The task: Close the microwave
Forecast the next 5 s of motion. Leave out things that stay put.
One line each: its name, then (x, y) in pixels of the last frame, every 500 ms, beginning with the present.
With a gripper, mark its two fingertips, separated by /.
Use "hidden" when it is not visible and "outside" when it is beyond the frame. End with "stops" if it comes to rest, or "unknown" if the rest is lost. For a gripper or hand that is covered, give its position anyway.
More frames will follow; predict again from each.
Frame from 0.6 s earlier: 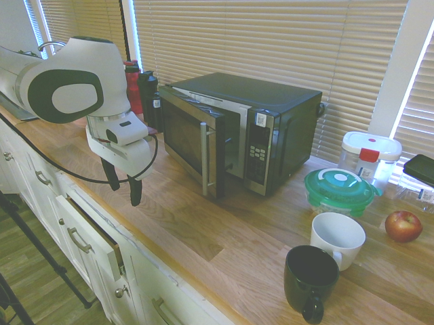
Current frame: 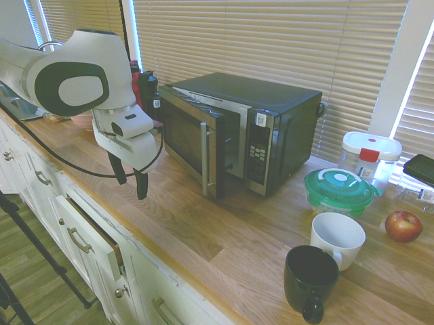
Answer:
black and silver microwave door: (190, 140) (190, 140) (190, 140) (190, 140) (195, 138) (201, 136) stops
gripper: (143, 196)/(125, 183) (156, 180)/(137, 169) (173, 158)/(154, 150) (186, 142)/(167, 136) (200, 133)/(181, 128) (221, 133)/(201, 128) (227, 133)/(206, 128) (226, 133)/(205, 127) (209, 137)/(188, 132) (191, 144)/(169, 138) (174, 154)/(153, 148)

